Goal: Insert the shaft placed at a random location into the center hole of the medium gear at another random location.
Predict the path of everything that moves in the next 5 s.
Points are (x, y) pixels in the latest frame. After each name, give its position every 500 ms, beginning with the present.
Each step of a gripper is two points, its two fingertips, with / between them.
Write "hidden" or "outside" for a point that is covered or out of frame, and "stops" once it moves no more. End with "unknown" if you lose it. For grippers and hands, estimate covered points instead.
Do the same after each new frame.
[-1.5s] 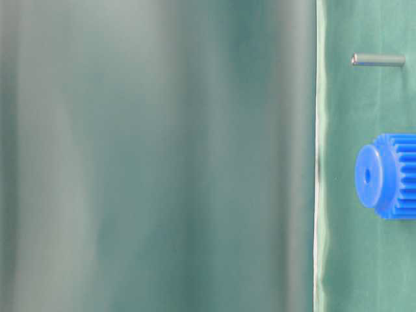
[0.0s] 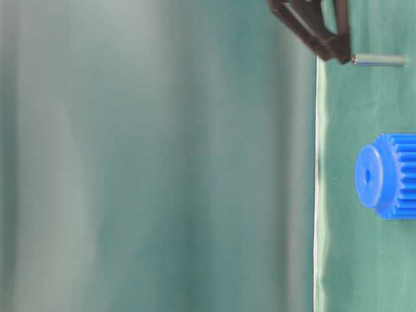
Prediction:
silver metal shaft: (378, 60) (379, 60) (380, 60) (326, 64) (301, 65) (300, 99) (302, 138) (305, 176) (332, 176) (341, 178) (324, 180)
black robot gripper: (344, 61)/(326, 58) (354, 65)/(342, 63) (363, 70)/(358, 68) (309, 74)/(306, 72) (285, 77)/(282, 75) (283, 110)/(281, 108) (285, 150)/(283, 147) (288, 187)/(285, 185) (314, 189)/(311, 187) (323, 191)/(320, 189) (306, 194)/(303, 191)

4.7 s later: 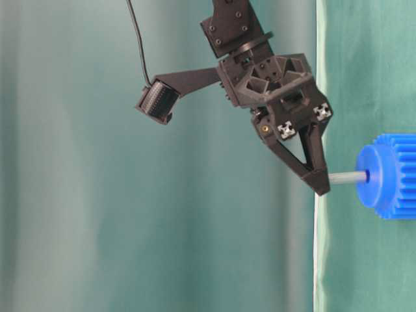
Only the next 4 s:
silver metal shaft: (341, 178) (314, 181) (336, 179) (366, 177) (376, 176) (381, 176) stops
black robot gripper: (323, 192)/(320, 190) (296, 194)/(293, 192) (318, 193)/(315, 190) (348, 190)/(345, 187) (358, 189)/(354, 187) (363, 190)/(359, 187) (364, 189)/(353, 186) (324, 185)/(315, 181) (283, 180)/(277, 175)

